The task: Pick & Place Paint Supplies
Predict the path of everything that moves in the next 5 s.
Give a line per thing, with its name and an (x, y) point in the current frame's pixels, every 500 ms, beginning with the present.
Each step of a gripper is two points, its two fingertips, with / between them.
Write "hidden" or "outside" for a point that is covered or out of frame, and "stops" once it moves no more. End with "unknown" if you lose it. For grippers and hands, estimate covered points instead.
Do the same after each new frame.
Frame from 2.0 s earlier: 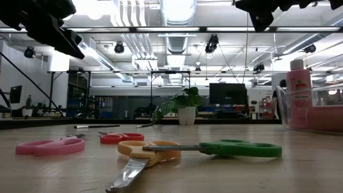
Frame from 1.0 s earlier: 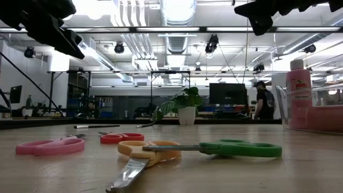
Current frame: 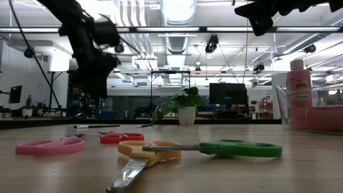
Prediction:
black paintbrush with silver ferrule: (96, 127) (96, 127) (97, 127) (99, 124) (106, 106) (133, 87) (181, 88) (228, 90) (252, 103) (244, 134) (245, 132)
robot's left gripper: (98, 102)/(104, 99) (96, 129)/(101, 129) (99, 130)/(101, 131) (101, 130)/(101, 130) (110, 107)/(110, 107) (137, 70)/(137, 70) (174, 59)/(174, 59) (231, 72)/(231, 72) (246, 99)/(246, 99) (242, 128)/(242, 128) (240, 131)/(246, 126)

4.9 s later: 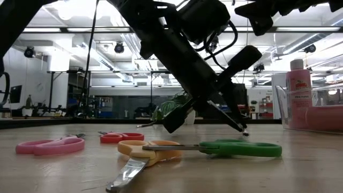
black paintbrush with silver ferrule: (244, 132) (248, 135) stops
robot's left gripper: (242, 129)/(245, 127) (238, 130)/(249, 122) (235, 65)/(243, 56) outside (103, 3)/outside (87, 16)/(83, 9) (87, 24)/(83, 17) (86, 31)/(82, 25) (78, 65)/(73, 61) (65, 89)/(60, 87) (65, 89)/(60, 87)
robot's right gripper: outside/(235, 11) outside/(235, 11) outside/(235, 11) outside/(235, 11) outside/(235, 11) outside/(235, 11) outside/(235, 11) outside/(235, 11) outside/(235, 11) outside/(235, 10) (246, 20)/(236, 26)

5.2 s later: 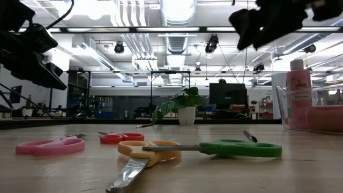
black paintbrush with silver ferrule: (250, 136) (250, 136) (250, 136) (250, 136) (250, 133) (246, 118) (240, 71) (234, 13) hidden hidden hidden
robot's right gripper: (254, 47)/(240, 49) (257, 101)/(237, 100) (260, 135)/(240, 132) (259, 139)/(239, 136) (259, 142)/(258, 142) (257, 139)/(256, 139) (244, 75)/(243, 75) outside outside outside outside

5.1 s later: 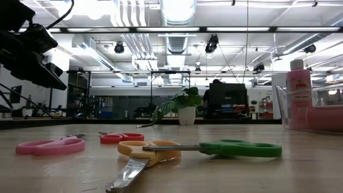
robot's left gripper: (65, 89)/(60, 87) (65, 89)/(60, 87) (65, 89)/(60, 87) (65, 89)/(60, 87) (65, 89)/(60, 87) (65, 89)/(60, 87) (65, 89)/(60, 87) (65, 89)/(60, 87) (65, 89)/(60, 87) (85, 54)/(82, 50) (96, 34)/(96, 28)

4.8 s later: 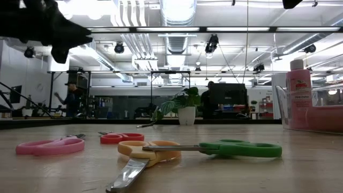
thin black paintbrush: (145, 125) (145, 125) (145, 125) (145, 125) (145, 125) (144, 125) (143, 125) (146, 120) (159, 94) (194, 53) (215, 39)
robot's left gripper: (92, 39)/(90, 33) (111, 55)/(114, 51) (139, 90)/(143, 86) (141, 110)/(146, 106) (143, 110)/(148, 108) (141, 130)/(146, 128) (143, 129)/(143, 129) (145, 124)/(145, 124) (153, 97)/(153, 97) (188, 61)/(188, 61) (206, 22)/(206, 22)

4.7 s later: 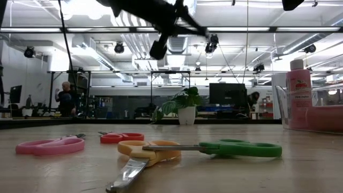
thin black paintbrush: (207, 36) (220, 40) (247, 70) (278, 107) (259, 128) (271, 134) (294, 135) (305, 135) (314, 135) stops
robot's left gripper: (207, 37)/(207, 37) (213, 33)/(213, 33) (270, 57)/(270, 57) (276, 104)/(276, 104) (256, 125)/(256, 125) (250, 132)/(260, 123) (253, 126)/(266, 113) (242, 43)/(251, 29) outside outside outside

